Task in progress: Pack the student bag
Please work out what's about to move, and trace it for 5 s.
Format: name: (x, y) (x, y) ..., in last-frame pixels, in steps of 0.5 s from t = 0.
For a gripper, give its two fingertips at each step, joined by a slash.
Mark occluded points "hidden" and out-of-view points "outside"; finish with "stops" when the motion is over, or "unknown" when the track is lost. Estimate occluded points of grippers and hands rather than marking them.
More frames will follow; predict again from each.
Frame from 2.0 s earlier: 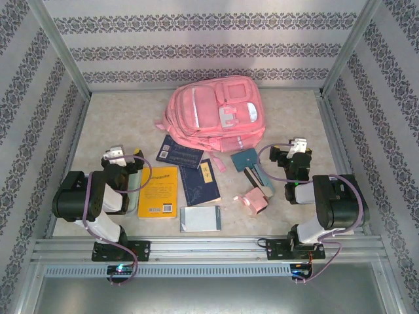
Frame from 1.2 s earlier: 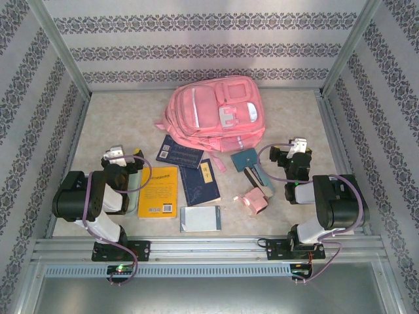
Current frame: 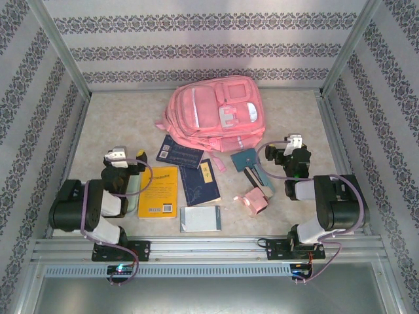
pink backpack: (215, 113) (215, 113) (215, 113) (215, 113) (215, 113) (216, 113) (218, 112) (206, 119) (209, 135) (215, 138) (218, 137)
teal wallet: (245, 160) (245, 160) (245, 160) (245, 160) (245, 160) (245, 160) (245, 160) (242, 165) (241, 173) stops
light blue stapler: (260, 181) (260, 181) (260, 181) (260, 181) (260, 181) (260, 181) (260, 181) (260, 183) (267, 189) stops
robot's left gripper: (118, 151)/(140, 150) (133, 129)/(157, 136) (162, 139)/(180, 141) (142, 132)/(168, 132) (149, 130)/(168, 121) (165, 117)/(174, 111) (173, 107)/(173, 107) (166, 113)/(166, 112) (163, 140)/(164, 139) (169, 134)/(169, 133) (171, 133)/(172, 132)
robot's right gripper: (272, 143)/(294, 143) (242, 133)/(266, 124) (236, 150)/(261, 139) (249, 139)/(272, 139) (262, 139)/(280, 151) (257, 147)/(271, 158) (249, 150)/(262, 158) (238, 151)/(242, 152) (210, 144)/(224, 145) (233, 137)/(246, 142) (216, 140)/(228, 145)

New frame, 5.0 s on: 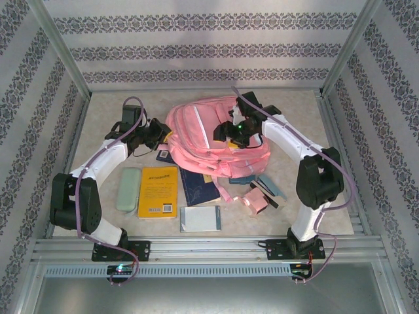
teal wallet: (242, 174) (242, 174) (239, 176) (238, 176) (238, 176) (238, 176) (237, 176) (236, 177) stops
robot's left gripper: (171, 133)/(172, 132) (173, 132)/(173, 131) (171, 129)/(171, 128) (169, 130)/(172, 125) (166, 142)/(174, 136) (170, 156)/(180, 155) (175, 147)/(185, 154) (183, 152)/(189, 160) (182, 163)/(186, 173) (185, 163)/(188, 170) (188, 167)/(189, 172)
robot's right gripper: (216, 140)/(228, 145) (212, 139)/(224, 144) (215, 139)/(216, 141) (215, 136)/(216, 137) (217, 133)/(218, 133) (217, 120)/(217, 120) (218, 122)/(219, 123) (219, 125)/(220, 126) (220, 128)/(220, 129) stops

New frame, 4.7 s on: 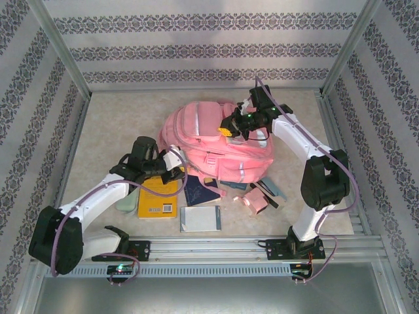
robot's left gripper: (187, 162)/(189, 169) (187, 167)/(189, 173) (188, 166)/(189, 167) (187, 164)/(187, 164) (178, 160)/(178, 160) (171, 156)/(171, 157) (173, 161)/(173, 162) (184, 169)/(184, 169) (196, 171)/(196, 171) (202, 170)/(202, 170) (204, 168)/(204, 168)
robot's right gripper: (218, 130)/(219, 131) (218, 130)/(218, 130) (216, 129)/(217, 130) (218, 130)/(218, 130) (221, 129)/(222, 130) (223, 131)/(223, 131) (223, 133)/(224, 133) (209, 117)/(221, 118) (255, 118)/(268, 120) (240, 160)/(249, 170) (223, 153)/(226, 165)

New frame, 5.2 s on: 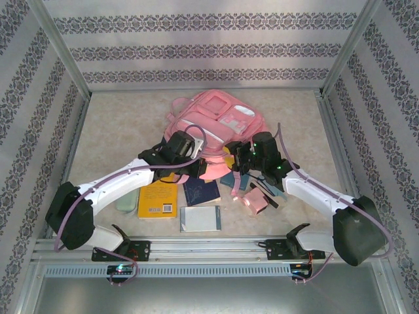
robot's left gripper: (206, 168)/(206, 168) (206, 169)/(207, 169) (206, 169)/(207, 169) (206, 169)/(207, 169) (206, 169)/(206, 169) (202, 167)/(202, 167) (193, 161)/(193, 161) (177, 159)/(177, 159) (183, 164)/(183, 164) (198, 162)/(198, 162) (212, 162)/(212, 162)
robot's right gripper: (224, 149)/(225, 158) (220, 150)/(221, 160) (221, 153)/(223, 162) (222, 158)/(224, 168) (219, 155)/(219, 155) (225, 153)/(225, 154) (228, 149)/(228, 149) (232, 146)/(233, 147) (227, 133)/(228, 134) (238, 134)/(246, 140) (238, 144)/(245, 153)

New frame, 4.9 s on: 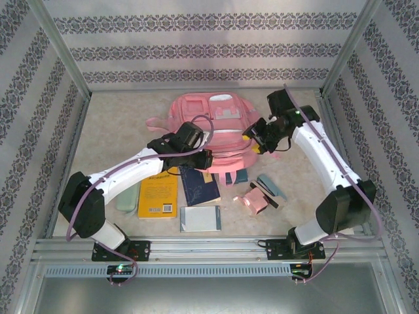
pink backpack: (213, 132) (214, 132) (214, 131) (215, 130) (217, 130) (220, 128) (221, 130) (221, 132) (219, 130) (203, 124) (193, 137)
robot's left gripper: (211, 162)/(211, 162) (215, 163)/(215, 163) (215, 162)/(215, 162) (211, 158)/(211, 158) (201, 156)/(201, 156) (191, 147)/(191, 147) (180, 139)/(180, 139) (176, 134)/(179, 134) (150, 134)/(159, 130) (137, 137)/(150, 134) (150, 142)/(164, 141)
robot's right gripper: (245, 140)/(251, 148) (224, 152)/(229, 162) (223, 152)/(224, 154) (229, 147)/(229, 147) (234, 143)/(234, 144) (240, 134)/(240, 135) (241, 131)/(241, 132) (240, 128)/(241, 128) (232, 107)/(232, 107) (198, 88)/(198, 88) (200, 120)/(200, 120)

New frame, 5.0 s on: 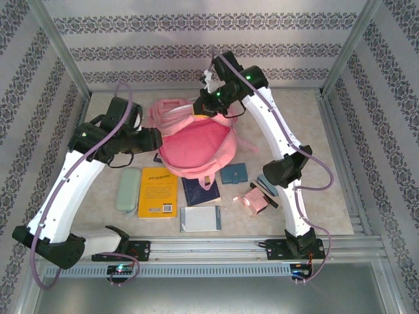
robot's left gripper: (145, 143)/(159, 140) (162, 136)/(176, 140) (201, 146)/(213, 159) (214, 154)/(223, 167) (214, 161)/(218, 166) (215, 161)/(215, 161) (216, 123)/(216, 123) (207, 110)/(207, 110) (207, 111)/(207, 111) (205, 115)/(206, 115) (205, 115)/(205, 115)
robot's right gripper: (195, 114)/(196, 114) (214, 146)/(228, 151) (254, 137)/(263, 146) (258, 154)/(269, 163) (257, 158)/(266, 166) (257, 157)/(265, 164) (257, 152)/(258, 152) (252, 172)/(264, 175) (241, 201)/(265, 197) (243, 207)/(267, 204) (247, 205)/(267, 204)

